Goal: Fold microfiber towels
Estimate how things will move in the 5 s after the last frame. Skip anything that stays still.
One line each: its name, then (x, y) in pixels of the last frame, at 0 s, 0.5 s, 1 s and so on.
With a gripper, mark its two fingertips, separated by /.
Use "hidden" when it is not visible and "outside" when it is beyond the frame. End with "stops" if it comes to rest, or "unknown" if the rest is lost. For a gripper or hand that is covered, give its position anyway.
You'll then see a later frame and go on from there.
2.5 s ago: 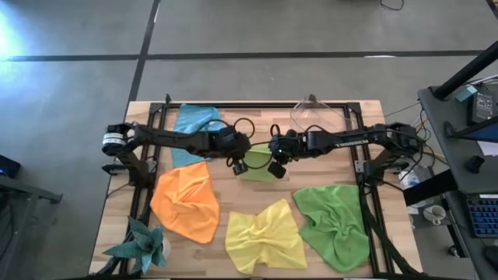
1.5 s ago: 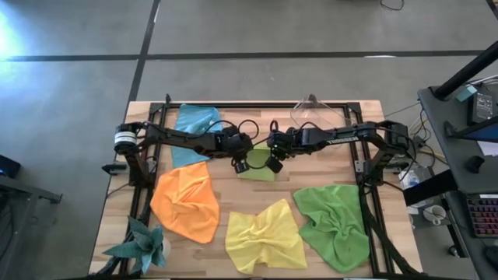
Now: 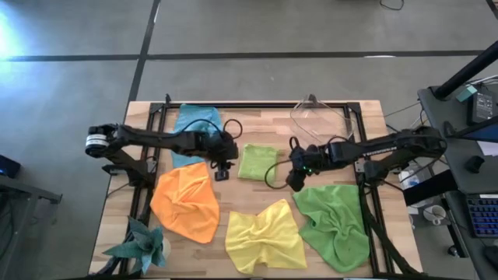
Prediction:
robot's left gripper: (234, 158)/(234, 164) (237, 164)/(237, 170) (241, 164)/(241, 170) (243, 170)/(242, 175) (243, 171)/(242, 177) (243, 171)/(242, 177) (245, 173)/(244, 178) (247, 175)/(246, 180) (247, 174)/(247, 174) (249, 171)/(249, 171) (257, 158)/(257, 158)
robot's right gripper: (290, 173)/(293, 169) (285, 182)/(288, 177) (282, 182)/(285, 174) (275, 181)/(276, 171) (268, 184)/(269, 174) (269, 180)/(270, 170) (270, 182)/(271, 172) (270, 181)/(271, 171) (271, 179)/(271, 175) (271, 177)/(271, 177) (277, 172)/(277, 172)

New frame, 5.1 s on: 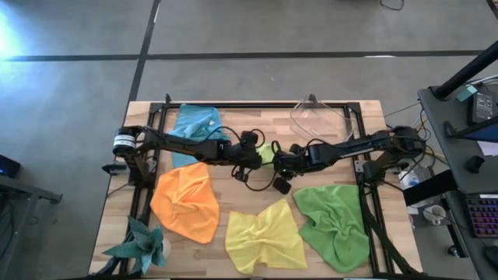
light green folded towel: (264, 156) (273, 149) (286, 138) (288, 129) (289, 119) (294, 107) (302, 103) (305, 110) (307, 113) (309, 117) (313, 121)
robot's left gripper: (259, 156)/(259, 156) (268, 135)/(268, 135) (277, 122)/(277, 122) (279, 114)/(279, 114) (280, 104)/(280, 104) (282, 93)/(282, 93) (292, 94)/(292, 94) (295, 101)/(295, 101) (298, 104)/(298, 104) (298, 105)/(298, 105) (296, 99)/(296, 102)
robot's right gripper: (280, 171)/(280, 171) (285, 158)/(285, 158) (295, 143)/(295, 143) (298, 137)/(298, 137) (301, 124)/(301, 124) (306, 107)/(306, 107) (315, 105)/(315, 105) (319, 114)/(319, 114) (327, 115)/(327, 115) (328, 117)/(328, 117) (331, 120)/(331, 120)

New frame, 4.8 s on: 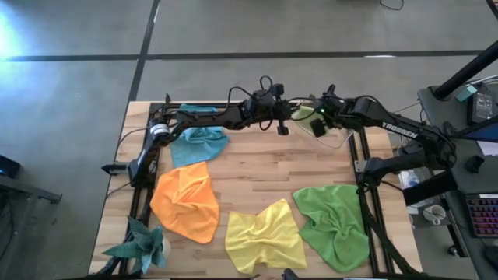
light green folded towel: (310, 119) (316, 124) (315, 122) (316, 121) (316, 122) (315, 126) (314, 129) stops
robot's left gripper: (297, 103)/(297, 104) (292, 96)/(293, 100) (288, 106)/(288, 110) (290, 112)/(290, 116) (283, 108)/(284, 112) (275, 98)/(276, 102) (274, 98)/(275, 103) (274, 98)/(274, 103) (271, 97)/(272, 101) (262, 91)/(263, 96) (257, 91)/(258, 95)
robot's right gripper: (331, 118)/(331, 118) (330, 120)/(330, 120) (328, 114)/(328, 114) (328, 112)/(328, 112) (329, 111)/(329, 111) (321, 108)/(321, 108) (318, 128)/(318, 128) (315, 134)/(316, 133) (315, 126)/(320, 122) (326, 108)/(332, 107) (323, 107)/(328, 105)

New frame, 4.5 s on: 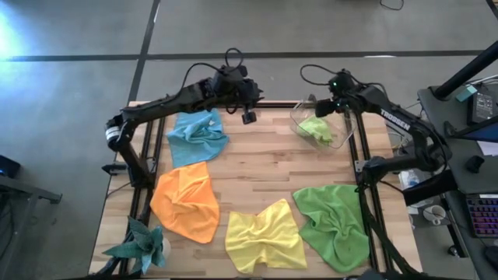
light green folded towel: (315, 131) (315, 131) (315, 131) (316, 131) (310, 133) (300, 133) (290, 130) (281, 127) stops
clear plastic bin: (321, 124) (321, 124) (321, 124) (321, 124) (314, 127) (303, 126) (292, 124) (282, 121) stops
robot's left gripper: (262, 91)/(263, 96) (257, 91)/(258, 95) (256, 89)/(257, 94) (256, 88)/(257, 93) (254, 88)/(256, 93) (247, 97)/(248, 101) (247, 98)/(247, 102) (246, 98)/(247, 103) (246, 98)/(247, 103) (246, 98)/(247, 103) (239, 100)/(240, 104)
robot's right gripper: (326, 108)/(332, 107) (323, 107)/(328, 105) (323, 108)/(328, 105) (323, 111)/(327, 108) (320, 112)/(320, 111) (307, 114)/(307, 114) (290, 110)/(290, 110) (275, 106)/(275, 106) (268, 108)/(268, 107) (267, 107)/(267, 102) (277, 114)/(278, 111)

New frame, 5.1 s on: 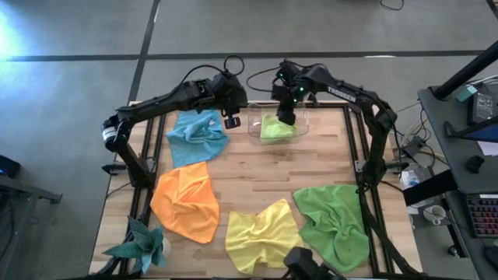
robot's left gripper: (239, 100)/(240, 104) (239, 100)/(240, 104) (240, 100)/(241, 104) (240, 100)/(241, 104) (240, 100)/(241, 104) (240, 100)/(241, 104) (239, 100)/(240, 104) (231, 110)/(232, 114) (219, 130)/(220, 133) (211, 144)/(213, 147) (213, 145)/(215, 151)
robot's right gripper: (278, 115)/(278, 113) (281, 127)/(281, 127) (282, 133)/(282, 133) (282, 119)/(282, 119) (284, 128)/(284, 128) (286, 131)/(286, 131) (285, 124)/(285, 124) (294, 111)/(294, 111) (300, 124)/(300, 124) (293, 143)/(293, 143) (292, 154)/(292, 154)

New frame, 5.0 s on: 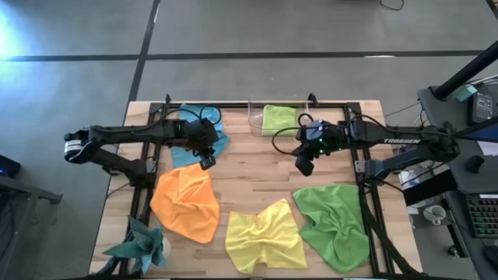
blue towel: (196, 136) (196, 136) (196, 136) (196, 136) (198, 136) (208, 138) (223, 148) (240, 161) (243, 163) (247, 166) (247, 166)
robot's left gripper: (213, 145)/(215, 151) (227, 136)/(232, 143) (225, 134)/(230, 141) (223, 138)/(228, 145) (226, 142)/(226, 143) (245, 155)/(245, 155) (263, 167)/(263, 167) (275, 167)/(275, 167) (275, 170)/(275, 170) (271, 173)/(273, 177) (247, 190)/(248, 196)

